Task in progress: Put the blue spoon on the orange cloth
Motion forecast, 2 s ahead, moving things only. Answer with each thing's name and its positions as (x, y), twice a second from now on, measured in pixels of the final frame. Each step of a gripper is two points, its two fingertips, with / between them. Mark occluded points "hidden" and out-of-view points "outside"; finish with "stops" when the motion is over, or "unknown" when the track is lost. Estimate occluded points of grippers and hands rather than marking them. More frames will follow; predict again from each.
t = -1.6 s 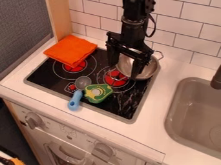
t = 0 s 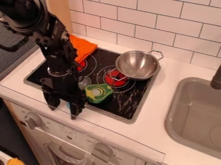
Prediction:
blue-handled spoon: (78, 92) (75, 89) (62, 71) (59, 51) (68, 49)
black robot gripper: (52, 110)/(74, 119) (55, 106)/(70, 112) (46, 87)/(59, 92) (45, 65)/(57, 68) (54, 55)/(67, 57)

